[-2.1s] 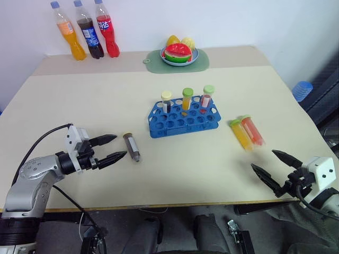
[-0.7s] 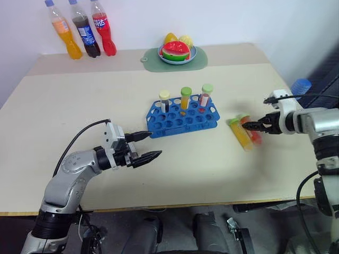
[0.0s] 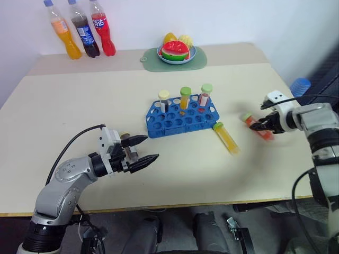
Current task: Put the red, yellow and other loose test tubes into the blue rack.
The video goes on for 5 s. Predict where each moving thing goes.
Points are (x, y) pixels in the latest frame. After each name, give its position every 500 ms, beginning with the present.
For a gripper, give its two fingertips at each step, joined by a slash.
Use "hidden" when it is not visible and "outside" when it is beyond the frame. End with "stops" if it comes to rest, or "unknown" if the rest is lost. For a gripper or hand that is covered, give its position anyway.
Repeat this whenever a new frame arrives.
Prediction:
red test tube with green cap: (258, 127) (216, 104) (206, 99) (201, 99) (203, 99) (205, 100) (205, 100) (207, 102) (209, 107) (210, 112) (209, 112)
yellow test tube with green cap: (226, 138) (223, 138) (221, 138) (218, 138) (221, 138) stops
left gripper: (148, 137)/(159, 155) (154, 124)/(166, 139) (154, 121)/(167, 136) (153, 119)/(167, 134) (155, 123)/(168, 137) (157, 124)/(170, 138) (153, 126)/(167, 139) (153, 126)/(167, 139) (154, 124)/(168, 138) (156, 125)/(169, 140) (159, 135)/(169, 153)
right gripper: (249, 128)/(256, 122) (207, 103)/(218, 96) (198, 98)/(209, 92) (194, 100)/(205, 94) (205, 118)/(224, 103) (201, 106)/(217, 96) (199, 105)/(209, 98) (200, 106)/(210, 99) (201, 110)/(214, 101) (208, 118)/(225, 106) (217, 129)/(232, 119)

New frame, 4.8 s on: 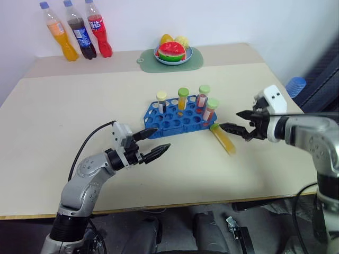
red test tube with green cap: (209, 112) (209, 112) (209, 112) (207, 111) (205, 110) (203, 110) (203, 110) (202, 111) (206, 111) (211, 112) (215, 113)
yellow test tube with green cap: (223, 139) (223, 139) (217, 134) (196, 124) (187, 111) (182, 103) (182, 109) (182, 115) (185, 115) (189, 116) (193, 116)
left gripper: (158, 129)/(171, 144) (161, 144)/(166, 166) (159, 148)/(163, 172) (153, 143)/(159, 165) (146, 137)/(155, 156) (141, 132)/(152, 149) (139, 129)/(151, 144) (136, 125)/(149, 139) (132, 127)/(140, 137) (133, 133)/(132, 142) (133, 139)/(126, 146)
right gripper: (219, 125)/(236, 114) (214, 135)/(227, 128) (208, 134)/(217, 128) (189, 126)/(199, 118) (180, 109)/(190, 103) (174, 99)/(186, 94) (170, 107)/(186, 97) (166, 114)/(186, 101) (180, 132)/(196, 114) (193, 147)/(206, 125) (204, 159)/(215, 134)

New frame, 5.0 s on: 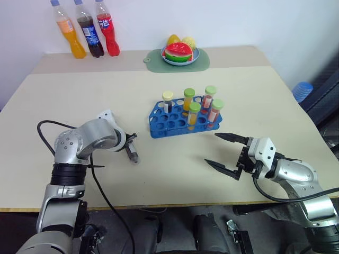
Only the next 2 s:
dark test tube with cream cap: (130, 148) (154, 121) (167, 105) (172, 107) (168, 116)
left gripper: (133, 139)/(126, 146) (156, 110)/(159, 114) (170, 93)/(175, 97) (175, 97)/(179, 102) (171, 101)/(181, 116)
right gripper: (204, 159)/(215, 134) (205, 155)/(218, 133) (208, 154)/(226, 134) stops

